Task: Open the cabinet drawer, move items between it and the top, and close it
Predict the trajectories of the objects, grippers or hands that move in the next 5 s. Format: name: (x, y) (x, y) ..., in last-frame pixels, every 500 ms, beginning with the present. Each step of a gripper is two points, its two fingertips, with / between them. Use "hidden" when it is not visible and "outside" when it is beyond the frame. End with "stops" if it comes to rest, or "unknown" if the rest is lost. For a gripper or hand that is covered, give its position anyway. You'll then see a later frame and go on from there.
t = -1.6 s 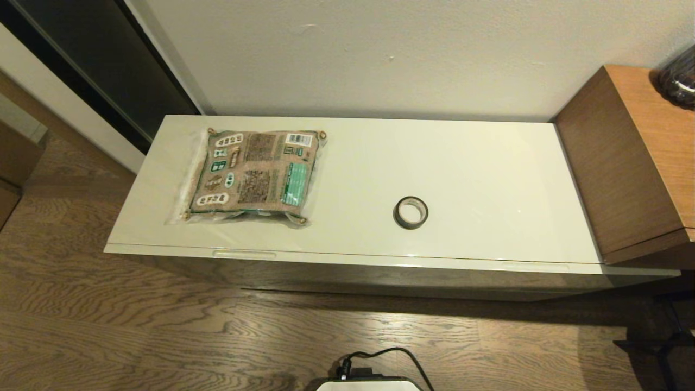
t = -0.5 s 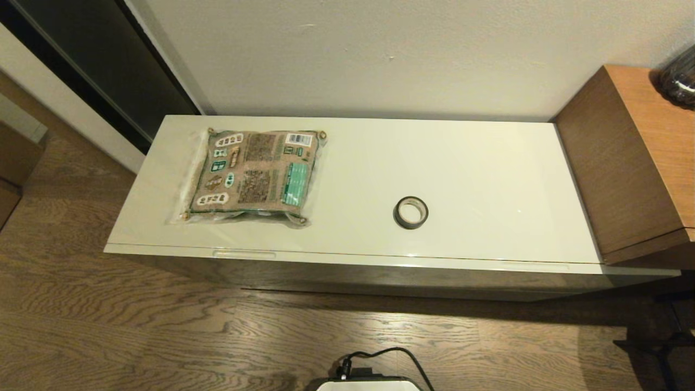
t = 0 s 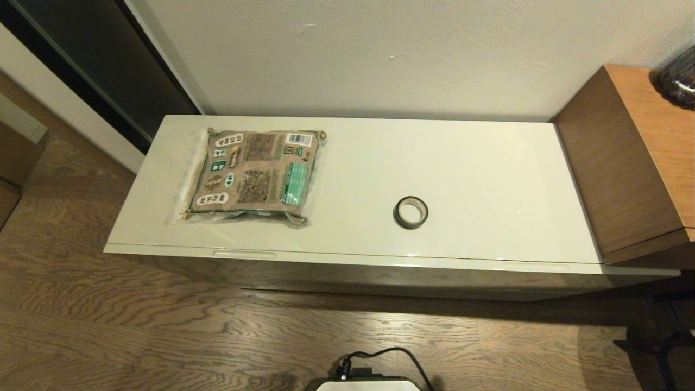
glossy cabinet drawer: (375, 269) (375, 269) (375, 269) (375, 269) (375, 269) (375, 269) (375, 269) (375, 269) (375, 270) (374, 276) (374, 284)
robot's right gripper: outside (636, 329)/(638, 329) (524, 291)/(525, 291) (506, 272)/(507, 273) (507, 270)/(509, 270) (510, 278)/(511, 278) (508, 292)/(510, 292) (511, 270)/(513, 271) (512, 257)/(513, 257) (516, 286)/(518, 286) (530, 335)/(531, 335)

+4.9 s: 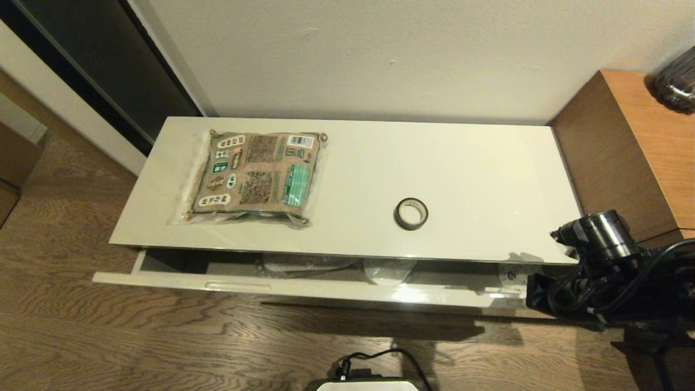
glossy cabinet drawer: (374, 281) (375, 300) (377, 319) stops
dark tape roll: (410, 212) (410, 212) (410, 212) (410, 212) (410, 212) (410, 212) (410, 212) (410, 212) (410, 212) (423, 221) (435, 231)
robot's right gripper: (526, 325)/(527, 325) (568, 371)/(570, 371) (574, 338)/(576, 338) (504, 261)/(506, 262) (445, 207)/(447, 207) (415, 197)/(433, 204) (390, 196)/(427, 203) (381, 207)/(427, 210) (380, 219)/(427, 221) (388, 218)/(419, 220) (394, 216)/(424, 217)

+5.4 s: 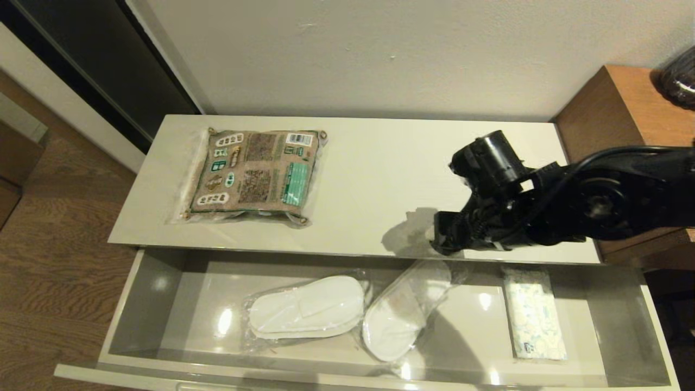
dark tape roll: (444, 239) (480, 266) (511, 291) (511, 304) (512, 318) (507, 326) (499, 332) stops
robot's right gripper: (426, 241)/(458, 241) (482, 302)/(516, 301) (492, 294)/(524, 297) (490, 308)/(520, 311) (493, 321)/(522, 323) (495, 324)/(523, 325) (491, 329)/(531, 330) (492, 312)/(539, 312) (525, 268)/(555, 267) outside outside

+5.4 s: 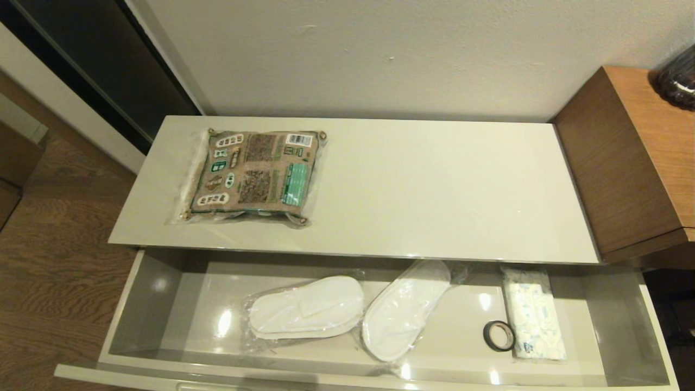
robot's left gripper: outside outside outside outside outside outside outside outside outside outside (21, 313)/(25, 314)

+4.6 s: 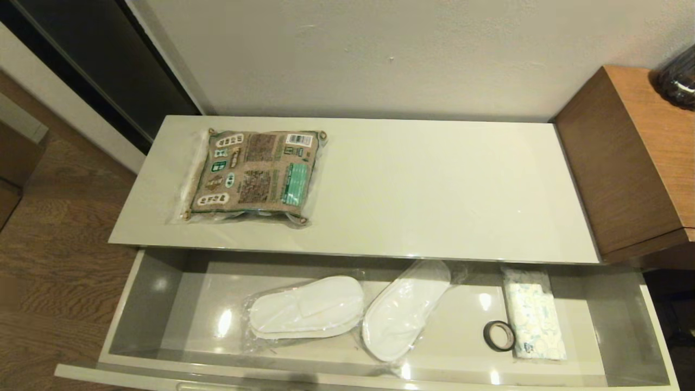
robot's left gripper: outside (36, 290)/(40, 292) (128, 181)/(130, 184) (186, 202)/(192, 217) (208, 204)/(229, 236) (224, 192)/(252, 229) (244, 180)/(273, 217) (248, 179)/(276, 215) (253, 165)/(278, 201) (260, 160)/(279, 197) (261, 155)/(275, 193)

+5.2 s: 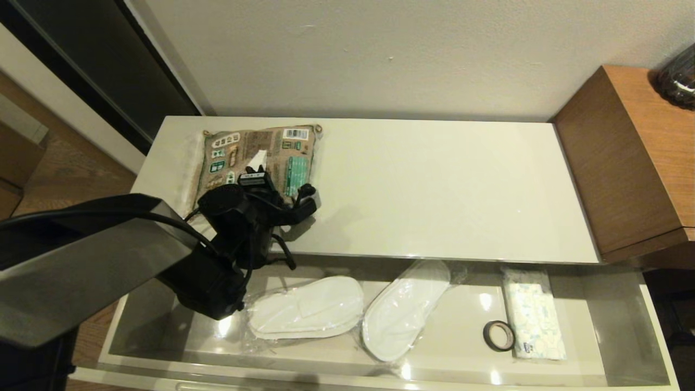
plastic-wrapped brown pouch: (252, 171) (244, 169) (226, 180) (201, 199) (193, 224) (197, 239) (206, 245) (209, 279) (218, 309) (237, 334) (266, 342)
robot's left gripper: (260, 159)/(272, 193) (255, 171)/(258, 177) (222, 159)/(226, 163) (192, 158)/(199, 163) (185, 193)/(192, 198) (185, 205)/(191, 211) (205, 184)/(211, 190) (208, 255)/(214, 259) (209, 290)/(215, 294) (218, 324)/(223, 329) (255, 333)/(259, 338)

